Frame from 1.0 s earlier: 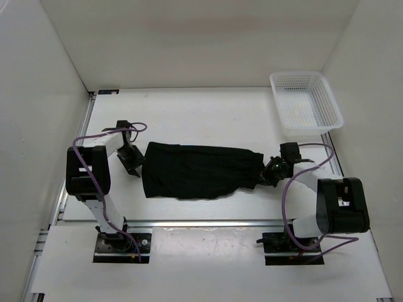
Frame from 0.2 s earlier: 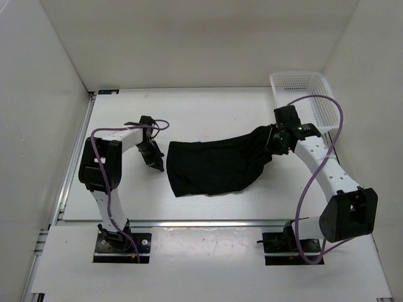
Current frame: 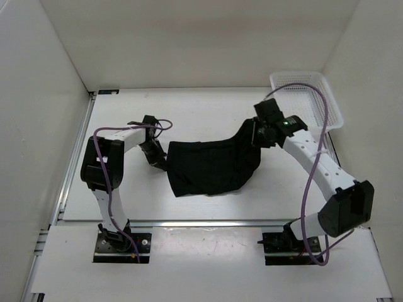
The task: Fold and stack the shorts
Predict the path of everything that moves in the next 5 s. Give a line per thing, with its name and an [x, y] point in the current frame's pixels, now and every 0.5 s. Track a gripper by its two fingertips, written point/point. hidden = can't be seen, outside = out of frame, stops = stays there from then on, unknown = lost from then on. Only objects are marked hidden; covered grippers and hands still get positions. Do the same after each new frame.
black shorts: [214, 164] [200, 171] [192, 173] [191, 170] [191, 169] [191, 169] [191, 169] [186, 167] [177, 168] stops
robot's left gripper: [166, 170]/[166, 170] [170, 169]/[170, 169] [169, 169]/[169, 169] [133, 162]/[143, 156] [178, 152]/[195, 150] [176, 162]/[192, 160] [186, 163]/[187, 163] [176, 150]/[177, 149] [143, 166]/[160, 160] [126, 162]/[144, 152] [146, 172]/[157, 166]
robot's right gripper: [255, 145]/[256, 145] [203, 156]/[204, 156] [184, 161]/[187, 159] [190, 166]/[207, 158] [230, 159]/[244, 160] [233, 159]/[247, 160] [233, 159]/[247, 160] [229, 161]/[248, 162] [226, 165]/[246, 166] [214, 170]/[233, 169] [197, 169]/[212, 168]

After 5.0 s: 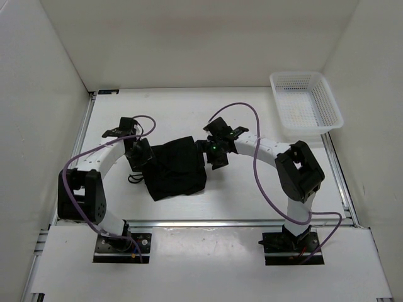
black shorts: [174, 168] [174, 168] [174, 168] [174, 168] [174, 168] [173, 168] [170, 168] [167, 167] [167, 167] [188, 167] [195, 167]
robot's left gripper: [147, 170]/[157, 164] [153, 160]/[153, 160] [145, 148]/[145, 148] [144, 160]/[154, 154] [153, 164]/[158, 161] [158, 163]/[158, 163] [143, 151]/[143, 151] [130, 173]/[139, 166] [123, 174]/[138, 163] [123, 161]/[141, 151] [120, 145]/[139, 135]
robot's right gripper: [196, 169]/[211, 168] [199, 171]/[206, 171] [201, 171]/[202, 171] [198, 170]/[205, 171] [198, 171]/[205, 171] [198, 171]/[205, 171] [193, 169]/[209, 170] [189, 166]/[205, 166] [191, 172]/[192, 172] [216, 170]/[216, 170] [246, 143]/[267, 149]

